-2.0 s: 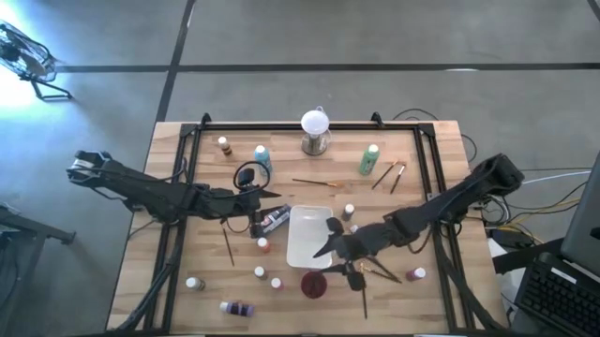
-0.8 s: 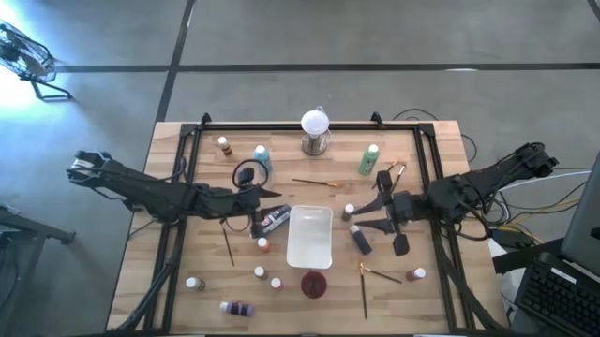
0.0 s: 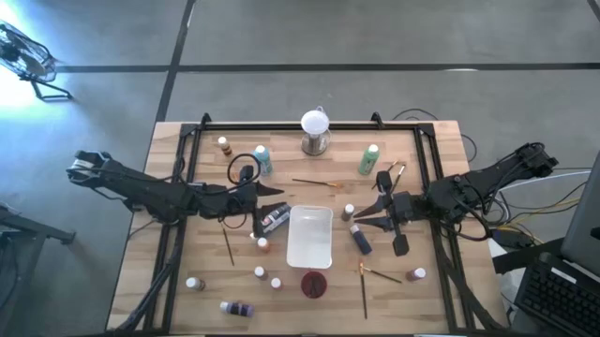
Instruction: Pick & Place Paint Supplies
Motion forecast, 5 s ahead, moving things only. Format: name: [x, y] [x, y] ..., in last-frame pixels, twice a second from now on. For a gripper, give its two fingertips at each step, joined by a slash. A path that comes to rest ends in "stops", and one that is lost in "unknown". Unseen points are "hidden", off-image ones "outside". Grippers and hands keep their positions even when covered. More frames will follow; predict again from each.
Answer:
robot's left gripper: [284, 191]/[286, 202] [283, 191]/[286, 202] [283, 191]/[286, 202] [283, 191]/[286, 202] [283, 195]/[285, 206] [276, 198]/[277, 209] [268, 196]/[269, 206] [257, 201]/[258, 211] [246, 201]/[248, 210] [240, 203]/[243, 212] [242, 206]/[244, 215]
robot's right gripper: [354, 220]/[353, 218] [354, 222]/[353, 216] [354, 224]/[353, 215] [355, 226]/[352, 213] [355, 227]/[352, 212] [355, 226]/[352, 209] [355, 225]/[352, 211] [352, 217]/[352, 205] [357, 217]/[358, 207] stops

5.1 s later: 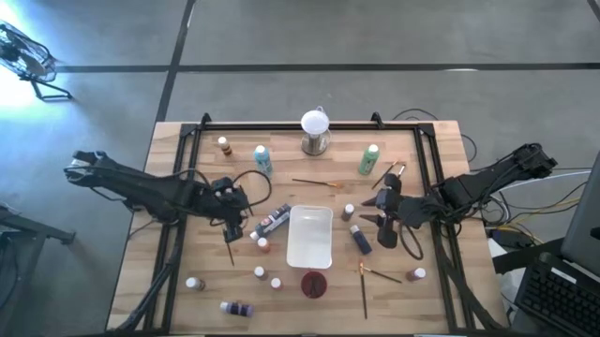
robot's left gripper: [244, 207]/[246, 216] [253, 206]/[254, 216] [267, 202]/[268, 213] [272, 197]/[273, 208] [277, 190]/[278, 200] stops
robot's right gripper: [360, 216]/[362, 206] [366, 215]/[369, 205] [379, 207]/[385, 198] [372, 225]/[376, 215] [370, 265]/[371, 255] [369, 274]/[371, 266] [369, 273]/[372, 265] [369, 273]/[371, 267] [369, 272]/[370, 267] [368, 272]/[368, 272] [353, 262]/[353, 261]

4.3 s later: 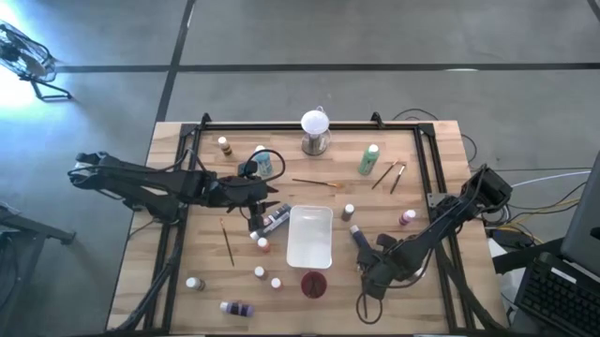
short dark-handled paintbrush: hidden hidden [331, 266] [322, 279] [323, 284] [320, 282] [315, 282] [311, 284] [311, 286] [311, 286] [308, 289]
robot's left gripper: [277, 190]/[279, 201] [277, 190]/[279, 201] [277, 190]/[279, 201] [283, 188]/[284, 198] [285, 186]/[287, 197] stops
robot's right gripper: [370, 269]/[370, 269] [360, 269]/[360, 268] [338, 261]/[337, 261] [322, 282]/[322, 282] [324, 292]/[324, 291] [322, 282]/[322, 281] [313, 280]/[313, 279] [306, 277]/[306, 277] [306, 279]/[306, 278] [307, 279]/[307, 278] [308, 282]/[306, 273]

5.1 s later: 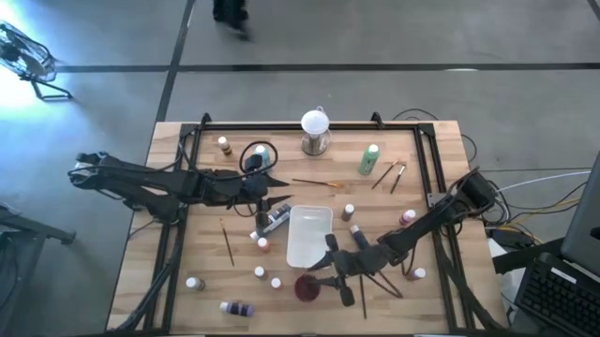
robot's left gripper: [288, 184]/[290, 195] [287, 185]/[289, 196] [280, 189]/[282, 199] [266, 188]/[269, 197] [258, 185]/[263, 193] [268, 178]/[272, 187] [273, 180]/[277, 190] [277, 166]/[280, 176] [274, 158]/[278, 167] stops
robot's right gripper: [309, 282]/[307, 272] [325, 271]/[322, 260] [349, 240]/[350, 233] [367, 203]/[371, 195] [376, 174]/[385, 166] [378, 160]/[388, 153] [361, 158]/[365, 149] [346, 166]/[348, 157] [343, 173]/[344, 163] stops

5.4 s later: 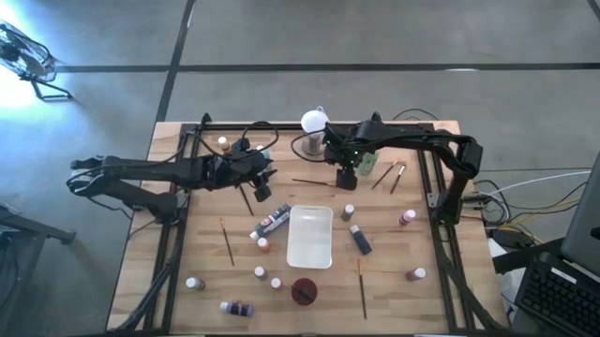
robot's left gripper: [272, 161]/[276, 170] [271, 161]/[275, 170] [271, 161]/[275, 170] [271, 161]/[275, 170] [271, 161]/[275, 170] [271, 161]/[275, 170] [271, 161]/[275, 170] [271, 161]/[275, 170] [271, 162]/[275, 170] [279, 168]/[282, 176] [292, 173]/[290, 180]
robot's right gripper: [340, 176]/[342, 167] [336, 184]/[337, 174] [337, 186]/[337, 178] [336, 189]/[337, 180] [337, 188]/[338, 183] [338, 186]/[338, 186] [338, 179]/[338, 179] [337, 167]/[337, 167] [348, 153]/[348, 153] [346, 155]/[346, 155] [335, 178]/[335, 178]

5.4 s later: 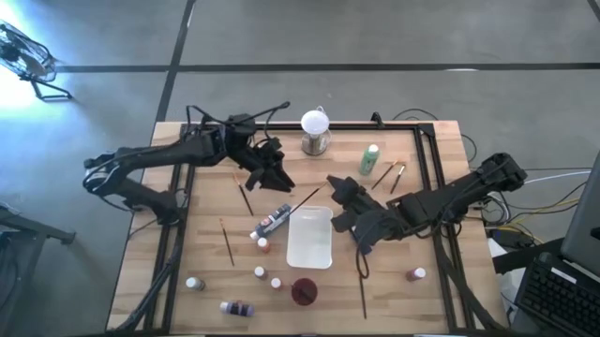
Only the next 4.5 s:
long fan-bristled paintbrush: [308, 198] [308, 197] [308, 197] [308, 194] [312, 184] [313, 176] [313, 175] [313, 175] [316, 175] [324, 173]
robot's left gripper: [294, 186]/[291, 191] [302, 198]/[298, 202] [304, 204]/[304, 205] [303, 203]/[303, 203] [316, 185]/[316, 186] [317, 171]/[317, 172] [317, 172]/[318, 173] [317, 172]/[317, 173] [316, 172]/[317, 176] [304, 164]/[305, 173]
robot's right gripper: [329, 177]/[329, 177] [329, 177]/[329, 177] [329, 176]/[329, 176] [338, 166]/[338, 165] [348, 180]/[351, 169] [346, 177]/[349, 165] [329, 175]/[332, 163] [319, 172]/[321, 164] [325, 167]/[325, 167] [336, 168]/[336, 168]

